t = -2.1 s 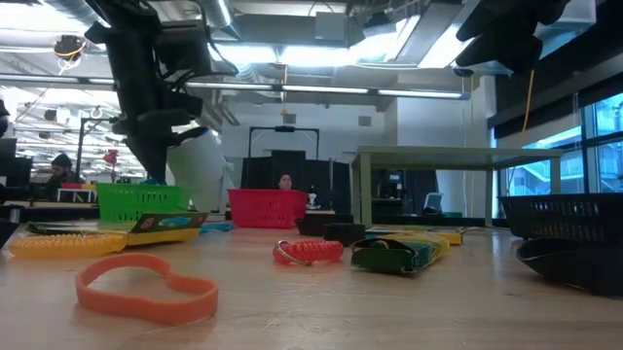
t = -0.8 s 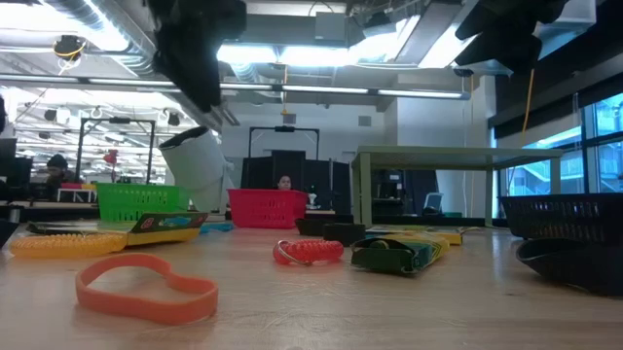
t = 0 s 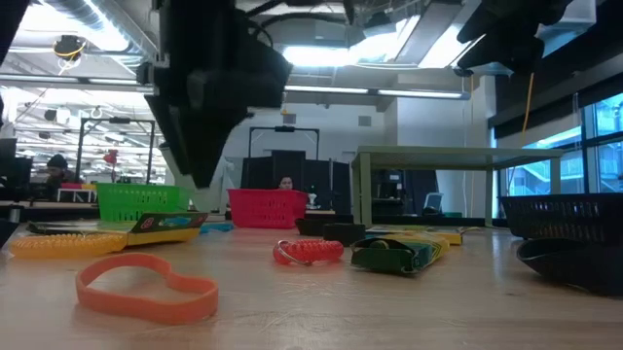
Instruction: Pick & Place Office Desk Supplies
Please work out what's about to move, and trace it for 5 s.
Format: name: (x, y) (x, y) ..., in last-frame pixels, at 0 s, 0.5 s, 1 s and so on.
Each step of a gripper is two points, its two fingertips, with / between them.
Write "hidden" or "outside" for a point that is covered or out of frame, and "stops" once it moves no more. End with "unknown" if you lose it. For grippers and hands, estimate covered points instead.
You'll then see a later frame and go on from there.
yellow Crayola crayon box: (151, 229) (151, 229) (151, 229) (151, 228) (190, 198) (262, 157) (295, 132) (292, 128) (284, 129) (271, 161) (267, 170)
blue rubber wristband: (173, 222) (173, 222) hidden (159, 220) (198, 228) (255, 227) (292, 234) (299, 236) stops
robot's left gripper: (186, 176)/(201, 189) (176, 198)/(195, 214) (164, 228)/(178, 249) (167, 228)/(168, 229) (197, 178)/(197, 178) (278, 116)/(278, 116) (294, 98)/(295, 98) (304, 109)/(304, 109) (275, 104)/(275, 104) (268, 140)/(268, 140) (266, 151)/(267, 151)
robot's right gripper: (459, 41)/(459, 65) (459, 41)/(458, 65) (459, 40)/(458, 64) (467, 31)/(464, 57) (468, 29)/(465, 56) (468, 29)/(465, 56) (468, 29)/(466, 57) (472, 26)/(469, 55) (468, 27)/(466, 54) (456, 19)/(456, 47) (452, 14)/(453, 43)

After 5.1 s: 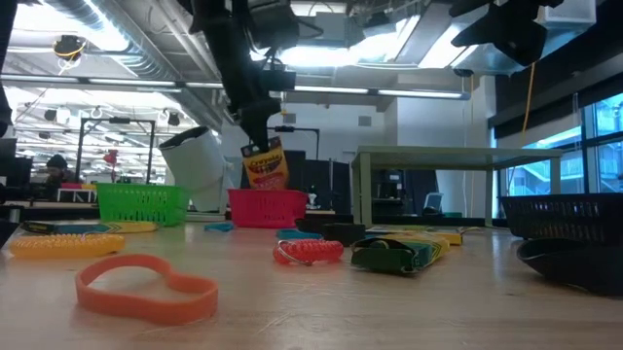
yellow Crayola crayon box: (267, 172) (263, 187) (262, 192) hidden hidden hidden hidden hidden hidden hidden hidden
blue rubber wristband: (299, 236) (299, 236) (299, 236) (299, 236) (299, 236) (299, 236) (299, 236) (299, 236) (299, 236) (289, 236) (278, 235)
robot's left gripper: (267, 152)/(267, 152) (264, 174)/(264, 174) (265, 177)/(264, 180) (266, 165)/(264, 175) (248, 156)/(248, 161) (249, 155)/(245, 163) (288, 179)/(282, 184) (292, 213)/(281, 219) (297, 243)/(288, 248) (287, 255)/(287, 255) (279, 234)/(279, 234)
robot's right gripper: (451, 14)/(452, 43) (450, 12)/(452, 41) (450, 12)/(451, 41) (448, 8)/(450, 38) (449, 8)/(450, 38) (449, 8)/(450, 38) (449, 8)/(450, 38) (448, 5)/(449, 35) (447, 3)/(448, 34) (447, 2)/(448, 33) outside/(442, 22)

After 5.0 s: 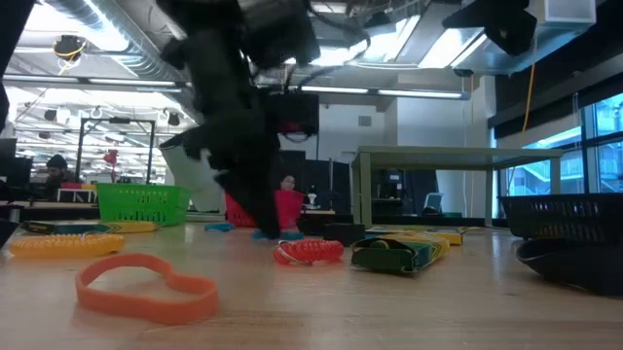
blue rubber wristband: (278, 235) (313, 125) hidden hidden hidden hidden hidden hidden hidden hidden hidden
robot's left gripper: (279, 234)/(279, 234) (323, 105)/(323, 105) outside outside outside outside outside outside outside (278, 26)/(284, 9) (241, 80)/(248, 72)
robot's right gripper: outside/(442, 22) outside outside outside outside outside outside outside outside (525, 105)/(525, 105) (563, 158)/(563, 158)

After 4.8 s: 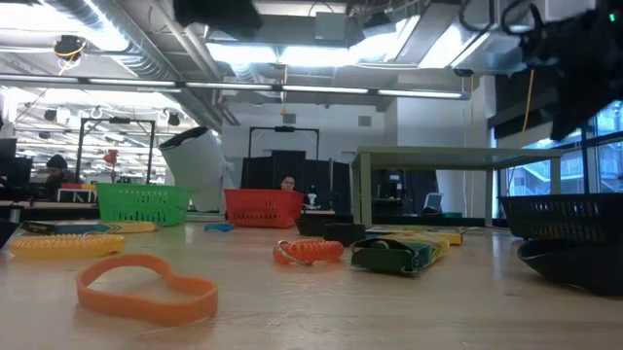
robot's left gripper: (254, 42)/(261, 32) (243, 90)/(247, 75) (256, 77)/(257, 61) stops
robot's right gripper: (556, 144)/(556, 144) (562, 161)/(562, 161) (583, 175)/(584, 176) (568, 182)/(588, 188) (490, 101)/(501, 123) (549, 140)/(532, 158) (592, 211)/(545, 214) (611, 234)/(548, 228) outside/(560, 253) (607, 267)/(588, 262) (592, 245)/(592, 245)

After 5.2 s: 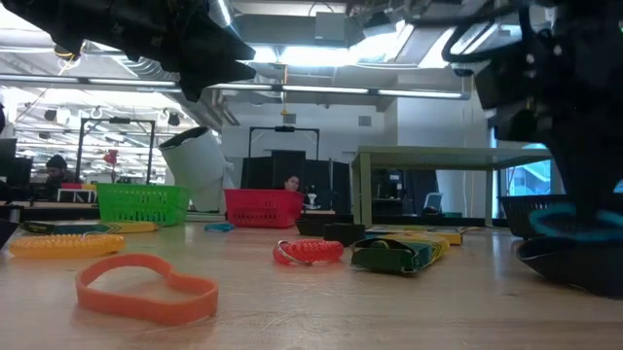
blue rubber wristband: (581, 223) (562, 158) (567, 134) (577, 160) (586, 187) (591, 198) (594, 191) (596, 183) (589, 182) (568, 181) (568, 191)
robot's right gripper: (582, 212)/(581, 212) (559, 150)/(559, 150) (561, 128)/(561, 128) (583, 174)/(583, 174) (588, 191)/(588, 191) (596, 190)/(600, 192) (588, 188)/(600, 194) (570, 173)/(584, 178) (565, 175)/(582, 179) (554, 175)/(580, 179) (558, 177)/(583, 180)

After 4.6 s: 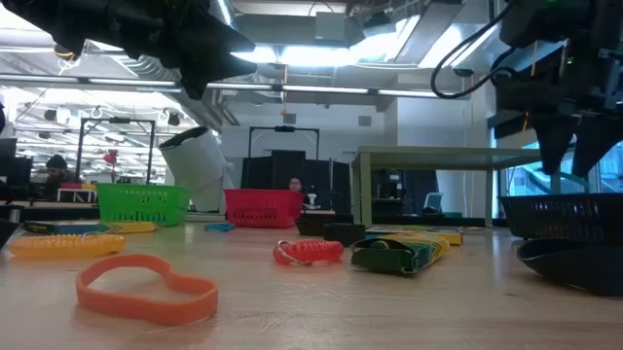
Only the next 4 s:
blue rubber wristband: (563, 181) (571, 190) (581, 190) hidden hidden hidden hidden hidden hidden
robot's right gripper: (546, 174)/(574, 178) (559, 178)/(585, 181) (561, 178)/(584, 182) (543, 176)/(568, 179) (504, 148)/(518, 153) (494, 163)/(483, 161) (483, 197)/(463, 187) (481, 197)/(456, 183) (486, 229)/(460, 212)

